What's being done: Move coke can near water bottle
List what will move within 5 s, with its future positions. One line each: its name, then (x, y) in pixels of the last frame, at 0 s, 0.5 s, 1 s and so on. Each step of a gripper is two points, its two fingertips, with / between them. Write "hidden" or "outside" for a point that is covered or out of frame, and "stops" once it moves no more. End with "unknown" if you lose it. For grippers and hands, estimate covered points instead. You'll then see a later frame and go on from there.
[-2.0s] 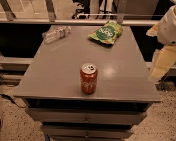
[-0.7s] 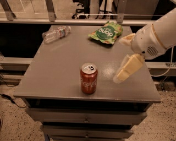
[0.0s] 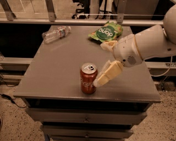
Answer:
red coke can: (89, 78) (89, 78) (89, 78) (89, 77) (91, 74) (97, 62) (98, 58) (95, 47) (91, 33) (86, 25) (81, 18)
robot gripper: (96, 84)/(102, 45) (88, 89)/(95, 50) (83, 89)/(89, 56) (82, 82)/(86, 62) (84, 77)/(89, 60) (90, 65)/(95, 48) (92, 61)/(97, 44) (89, 50)/(94, 34) (86, 36)/(90, 19) (80, 28)/(85, 13) (75, 20)/(80, 7)

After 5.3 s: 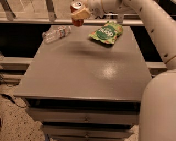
red coke can: (77, 14) (76, 16) (74, 19) (73, 21) (73, 25) (74, 27) (75, 27) (74, 28) stops
robot gripper: (72, 15)/(76, 2) (70, 17)/(75, 4) (69, 19)/(74, 7) (68, 22)/(73, 10) (67, 25)/(72, 14) (68, 26)/(74, 17) (69, 27)/(74, 17) (68, 28)/(73, 18) (65, 33)/(74, 15) (69, 30)/(79, 10) (74, 24)/(85, 0)

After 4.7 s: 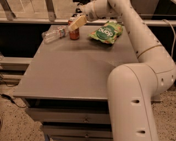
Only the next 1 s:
robot gripper: (70, 29)/(80, 8) (78, 25)/(89, 0) (88, 27)/(99, 0)

